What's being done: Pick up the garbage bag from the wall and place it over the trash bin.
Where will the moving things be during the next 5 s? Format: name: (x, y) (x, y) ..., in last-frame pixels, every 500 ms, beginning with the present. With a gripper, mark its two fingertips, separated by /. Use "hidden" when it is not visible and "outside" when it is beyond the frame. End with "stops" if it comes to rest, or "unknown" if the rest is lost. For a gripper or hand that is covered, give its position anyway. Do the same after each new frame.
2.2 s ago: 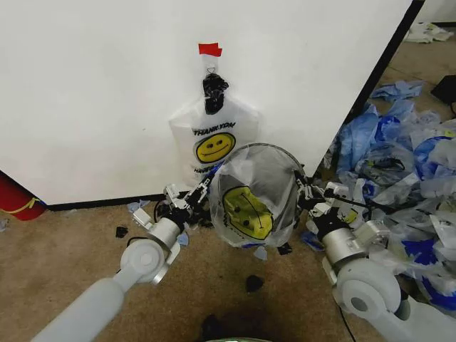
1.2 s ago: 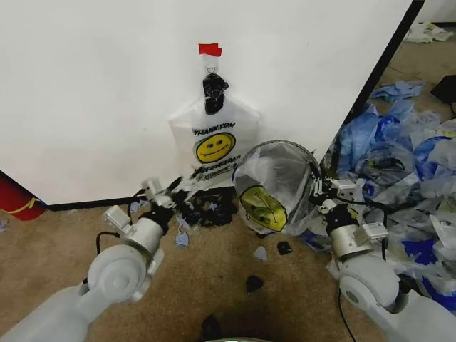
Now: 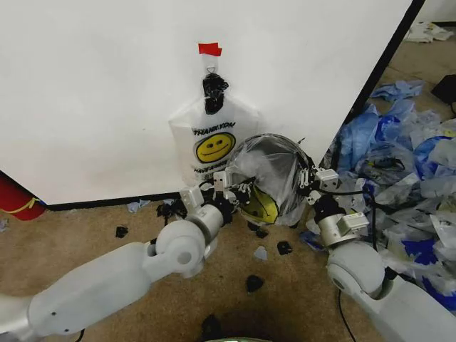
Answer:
translucent smiley garbage bag: (269, 181) (265, 185) (264, 187) (260, 185) (261, 195) (260, 198) (260, 201) (260, 200) (261, 199) (260, 197) (258, 195)
black mesh trash bin: (271, 180) (266, 183) (264, 185) (260, 182) (259, 191) (258, 194) (257, 196) (258, 195) stops
robot's left gripper: (254, 178)/(254, 178) (260, 175)/(260, 175) (270, 176)/(270, 176) (278, 179)/(278, 179) (277, 176)/(277, 176) (277, 180)/(277, 180) (275, 183)/(275, 183) (273, 181)/(273, 181) (274, 183)/(274, 183) (276, 180)/(276, 180) (248, 155)/(248, 155)
robot's right gripper: (302, 152)/(302, 152) (299, 155)/(298, 155) (296, 158)/(296, 158) (294, 154)/(293, 154) (293, 161)/(292, 161) (289, 165)/(289, 165) (289, 168)/(289, 168) (290, 171)/(290, 171) (294, 170)/(294, 170) (300, 166)/(300, 166) (298, 173)/(298, 173)

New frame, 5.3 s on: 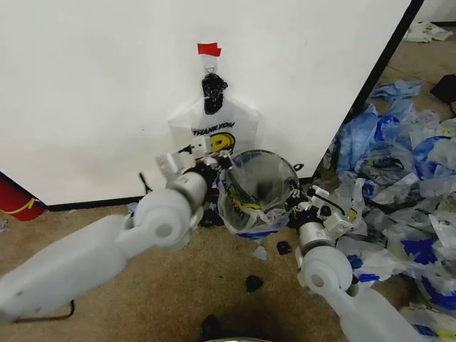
translucent smiley garbage bag: (257, 194) (257, 178) (259, 171) (257, 170) (255, 171) (253, 171) (250, 172) (251, 175) (251, 178) (256, 172) (253, 173)
black mesh trash bin: (259, 192) (259, 176) (260, 169) (258, 167) (257, 169) (255, 169) (253, 170) (252, 174) (252, 177) (256, 172) (255, 173)
robot's left gripper: (232, 148)/(233, 148) (203, 157)/(206, 155) (201, 193)/(209, 186) (216, 206)/(227, 197) (225, 206)/(234, 197) (229, 203)/(232, 199) (231, 205)/(231, 204) (231, 205)/(231, 204) (229, 216)/(237, 210) (236, 223)/(248, 214) (236, 217)/(242, 212)
robot's right gripper: (295, 179)/(295, 179) (296, 171)/(296, 171) (301, 163)/(300, 163) (301, 161)/(301, 161) (296, 164)/(296, 164) (294, 165)/(294, 164) (292, 164)/(292, 163) (292, 168)/(292, 167) (296, 168)/(295, 168) stops

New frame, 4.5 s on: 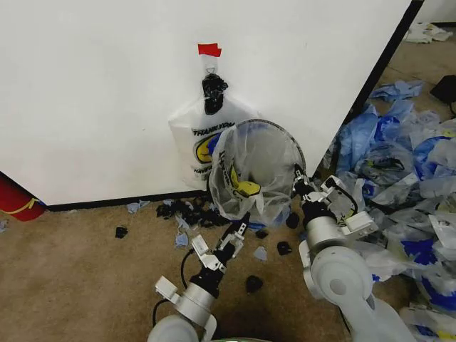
translucent smiley garbage bag: (256, 172) (253, 173) (253, 175) (254, 177) (256, 178) (259, 177) (263, 176) (265, 196) (249, 224) (236, 242) (235, 243)
black mesh trash bin: (256, 172) (255, 173) (255, 175) (254, 177) (256, 177) (260, 177) (263, 176) (266, 196) (250, 224) (237, 241) (236, 242)
robot's left gripper: (236, 223)/(248, 214) (236, 217)/(242, 212) (239, 217)/(239, 217) (240, 219)/(240, 218) (240, 216)/(242, 214) (233, 221)/(244, 214) (227, 232)/(243, 223) (182, 217)/(197, 205) (172, 204)/(187, 192) (177, 211)/(192, 199) (179, 212)/(194, 200)
robot's right gripper: (299, 165)/(299, 165) (298, 167)/(298, 167) (297, 167)/(297, 167) (298, 167)/(298, 166) (294, 177)/(294, 177) (298, 174)/(298, 174) (305, 171)/(304, 171) (304, 193)/(303, 193) (278, 215)/(278, 215) (269, 225)/(264, 223) (282, 231)/(265, 223)

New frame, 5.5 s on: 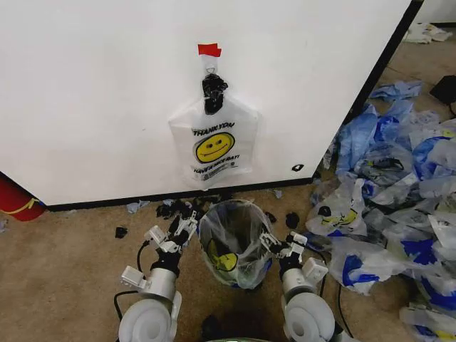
robot's left gripper: (180, 216)/(196, 204) (180, 219)/(196, 207) (213, 229)/(230, 221) (241, 252)/(261, 249) (238, 255)/(258, 253) (236, 251)/(257, 248) (231, 250)/(252, 247) (231, 249)/(251, 246) (230, 250)/(251, 247) (229, 251)/(250, 248) (232, 243)/(253, 240)
robot's right gripper: (289, 233)/(265, 224) (285, 228)/(264, 221) (285, 226)/(264, 218) (286, 227)/(265, 219) (286, 224)/(266, 216) (284, 220)/(265, 215) (290, 219)/(271, 216) (289, 216)/(273, 215) (286, 213)/(271, 220) (291, 207)/(277, 218) (307, 189)/(292, 198)

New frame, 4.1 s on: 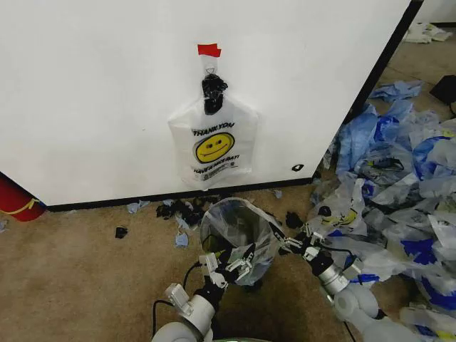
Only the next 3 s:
robot's left gripper: (231, 250)/(251, 247) (228, 252)/(249, 248) (236, 238)/(256, 235) (198, 185)/(220, 180) (142, 167)/(171, 165) (136, 171)/(165, 168) (136, 171)/(165, 168)
robot's right gripper: (287, 212)/(273, 221) (293, 205)/(279, 215) (309, 188)/(293, 197) (349, 166)/(323, 175) (398, 155)/(362, 161) (393, 162)/(358, 167) (392, 162)/(357, 167)

